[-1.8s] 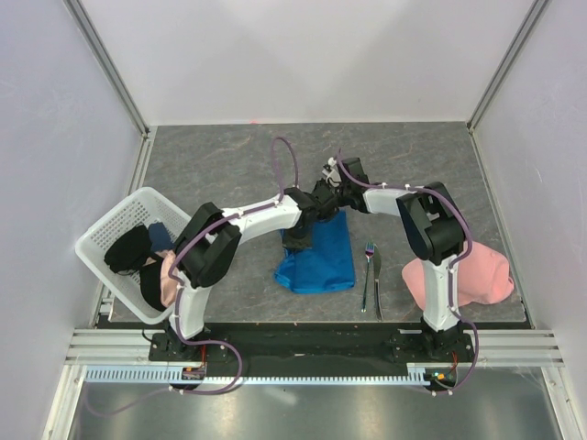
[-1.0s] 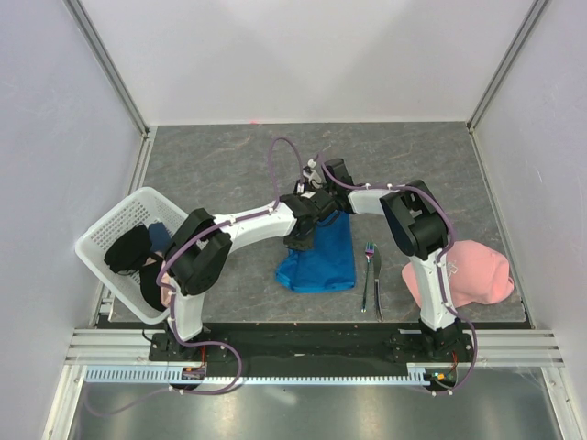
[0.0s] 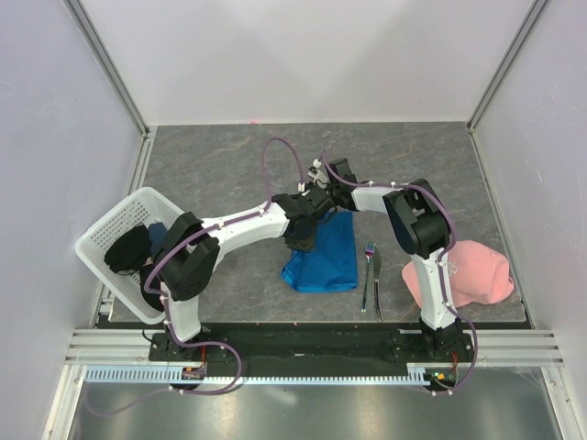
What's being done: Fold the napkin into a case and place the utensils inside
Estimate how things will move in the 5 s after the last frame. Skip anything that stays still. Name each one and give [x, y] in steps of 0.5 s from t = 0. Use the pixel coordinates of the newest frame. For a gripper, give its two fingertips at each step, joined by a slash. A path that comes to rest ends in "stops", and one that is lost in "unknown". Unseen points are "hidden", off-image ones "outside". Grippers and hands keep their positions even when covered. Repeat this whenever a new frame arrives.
robot's left gripper: [301, 249]/[306, 250] [274, 215]/[280, 213] [276, 220]/[283, 219] [277, 220]/[285, 218] [281, 216]/[281, 216] [275, 222]/[275, 222] [274, 220]/[275, 220] [271, 215]/[277, 212] [278, 218]/[279, 217] [289, 222]/[290, 222] [289, 222]/[291, 221]
robot's right gripper: [289, 221]/[289, 221] [283, 219]/[283, 219] [283, 225]/[283, 225] [283, 228]/[283, 228] [281, 226]/[287, 231] [276, 239]/[293, 239] [286, 242]/[286, 242] [289, 238]/[289, 238] [300, 244]/[300, 244] [298, 246]/[298, 246] [280, 246]/[280, 246]

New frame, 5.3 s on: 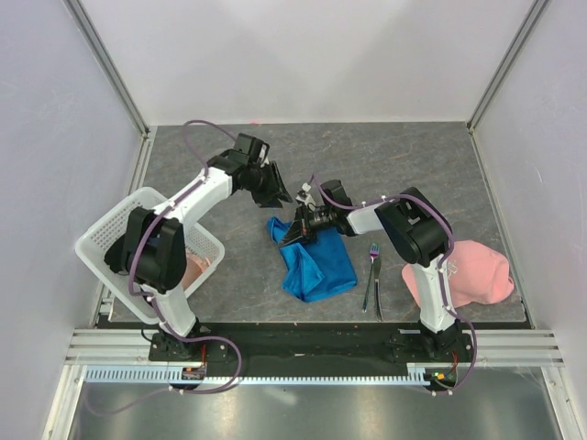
blue cloth napkin: [316, 261] [316, 262] [316, 262] [316, 261] [311, 261] [304, 260] [299, 259] [304, 263] [309, 264] [310, 258] [311, 259]
robot's left gripper: [282, 205]/[290, 200] [269, 214]/[278, 211] [275, 219]/[283, 217] [271, 221]/[279, 220] [268, 220]/[268, 220] [262, 222]/[262, 222] [260, 220]/[260, 220] [273, 221]/[273, 221] [275, 224]/[275, 224] [273, 216]/[273, 216] [281, 219]/[281, 219]
robot's right gripper: [281, 246]/[281, 246] [281, 248]/[281, 248] [281, 248]/[281, 248] [280, 248]/[280, 248] [272, 248]/[272, 248] [277, 258]/[283, 261] [287, 268]/[287, 268] [287, 275]/[287, 275] [299, 277]/[302, 277] [311, 278]/[318, 279] [308, 244]/[316, 246]

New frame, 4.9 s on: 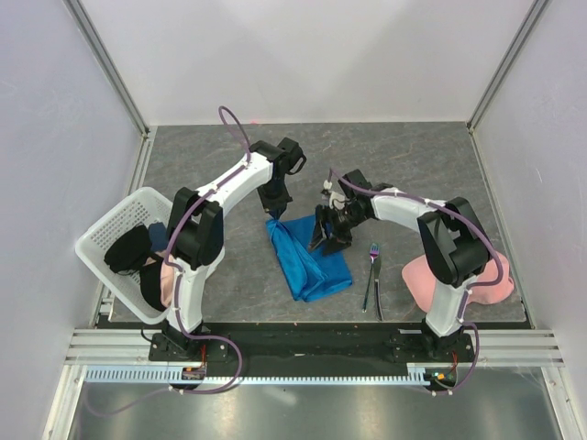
blue cloth napkin: [309, 258] [316, 261] [314, 261] [314, 260] [316, 261] [316, 261] [317, 263] stops
robot's left gripper: [276, 218]/[276, 218] [289, 218]/[289, 218] [276, 211]/[295, 208] [302, 256]/[322, 262] [309, 276]/[327, 284] [312, 286]/[312, 286] [327, 284]/[327, 284] [314, 267]/[328, 271] [274, 224]/[277, 223] [273, 233]/[273, 233] [264, 243]/[264, 243]
robot's right gripper: [309, 251]/[322, 255] [312, 250]/[313, 251] [311, 249]/[312, 250] [309, 248]/[313, 250] [314, 251]/[322, 254] [322, 259]/[326, 261] [323, 262]/[324, 263] [323, 263]/[324, 263] [323, 263]/[323, 264] [319, 253]/[320, 253] [314, 253]/[314, 253]

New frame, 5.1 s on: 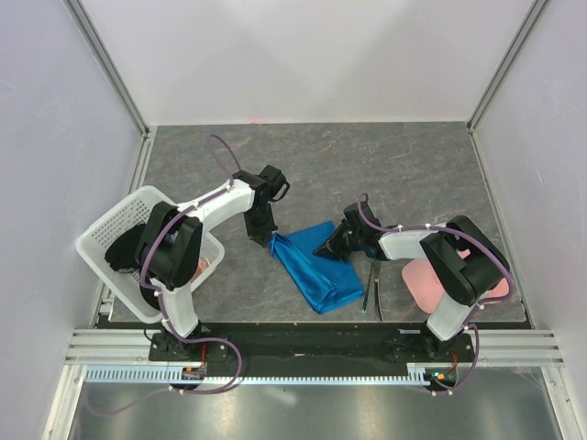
blue cloth napkin: [318, 267] [313, 268] [304, 269] [303, 270] stops
robot's left gripper: [264, 245]/[264, 245] [276, 232]/[276, 232] [277, 211]/[283, 209] [293, 223]/[297, 223] [293, 229]/[303, 230] [289, 230]/[297, 231] [287, 229]/[297, 230] [283, 227]/[294, 228] [285, 226]/[293, 227] [291, 235]/[291, 235] [300, 237]/[300, 237]
robot's right gripper: [315, 252]/[315, 252] [307, 254]/[307, 254] [304, 239]/[306, 240] [317, 249]/[321, 250] [317, 251]/[320, 252] stops

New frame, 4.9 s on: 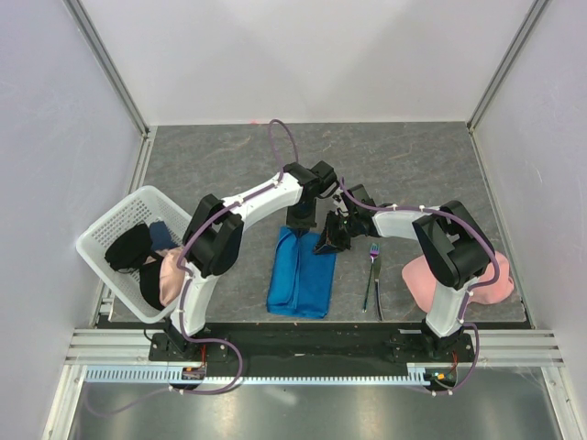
blue cloth napkin: [302, 273] [302, 273] [303, 274] [304, 274] [302, 276] [302, 276] [302, 269] [306, 252] stops
robot's left gripper: [299, 236]/[299, 236] [304, 238]/[304, 238] [307, 242]/[307, 242] [309, 242]/[309, 242] [309, 245]/[310, 245] [294, 235]/[305, 235] [285, 271]/[285, 271] [291, 275]/[291, 275] [289, 284]/[289, 284] [288, 281]/[288, 281] [279, 284]/[279, 284]
robot's right gripper: [314, 252]/[316, 252] [314, 252]/[316, 252] [314, 251]/[316, 252] [308, 252]/[310, 252] [298, 266]/[298, 266] [299, 266]/[299, 266] [299, 257]/[299, 257] [302, 241]/[302, 241] [305, 245]/[306, 245] [298, 267]/[298, 267] [297, 263]/[297, 263]

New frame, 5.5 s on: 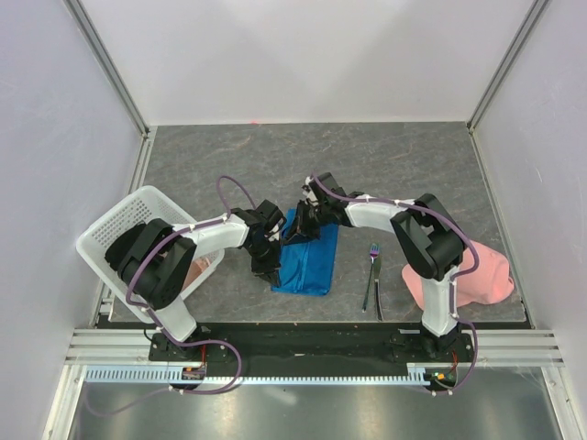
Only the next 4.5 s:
robot's left gripper: [279, 284]/[279, 284] [279, 283]/[279, 283] [281, 274]/[287, 274] [316, 269]/[331, 275] [324, 278]/[338, 286] [326, 283]/[326, 283] [325, 285]/[325, 285] [325, 276]/[325, 276] [324, 271]/[324, 271] [324, 270]/[324, 270]
robot's right gripper: [284, 243]/[284, 243] [284, 249]/[284, 249] [316, 229]/[324, 233] [356, 237]/[378, 246] [373, 231]/[396, 243] [364, 239]/[384, 250] [336, 239]/[352, 249] [327, 251]/[341, 260] [321, 255]/[334, 264] [317, 256]/[330, 266]

